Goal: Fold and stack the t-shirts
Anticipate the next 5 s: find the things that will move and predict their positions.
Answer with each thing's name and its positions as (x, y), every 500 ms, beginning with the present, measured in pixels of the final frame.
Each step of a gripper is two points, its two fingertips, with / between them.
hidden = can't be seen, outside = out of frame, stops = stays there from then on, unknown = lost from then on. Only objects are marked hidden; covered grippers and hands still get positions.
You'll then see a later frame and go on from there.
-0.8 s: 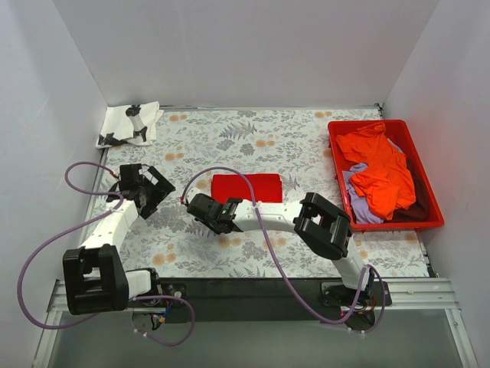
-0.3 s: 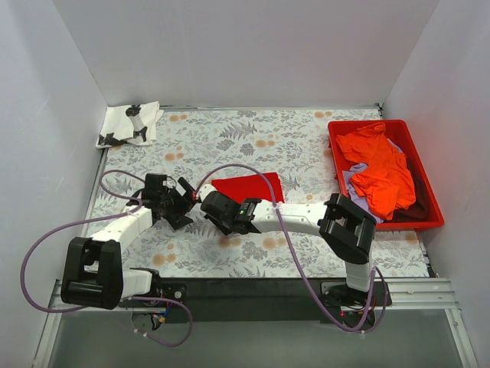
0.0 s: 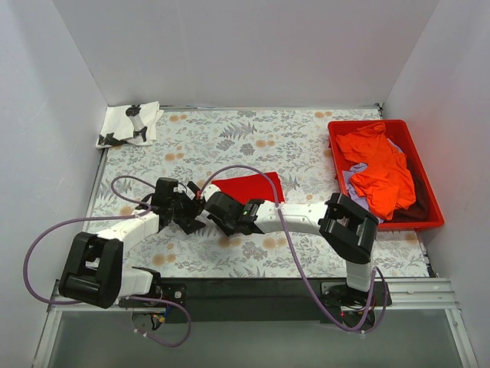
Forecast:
folded red t-shirt: (247, 192) (247, 198) (246, 199) (246, 199) (237, 193) (214, 167) (188, 135) (162, 120) (145, 119) (130, 122) (124, 123)
robot's left gripper: (205, 224)/(218, 204) (213, 225)/(225, 204) (217, 222)/(224, 211) (219, 219)/(220, 218) (208, 200)/(209, 199) (182, 160)/(183, 159) (157, 117)/(159, 116) (130, 103)/(131, 102) (109, 113)/(110, 112) (91, 124)/(93, 123) (86, 129)/(103, 119)
robot's right gripper: (225, 224)/(225, 224) (224, 222)/(224, 222) (224, 224)/(224, 224) (223, 227)/(224, 226) (238, 221)/(255, 209) (285, 218)/(309, 209) (292, 221)/(315, 212) stops

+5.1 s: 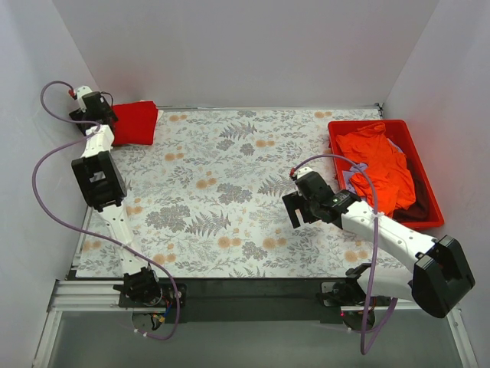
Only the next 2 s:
robot's left gripper: (87, 129)/(105, 118) (126, 102)/(148, 88) (133, 162)/(158, 149) (127, 196)/(152, 181) (126, 196)/(151, 181)
robot's right gripper: (295, 219)/(317, 210) (301, 207)/(326, 200) (326, 195)/(355, 192) (343, 200)/(372, 200) (343, 202)/(373, 203)

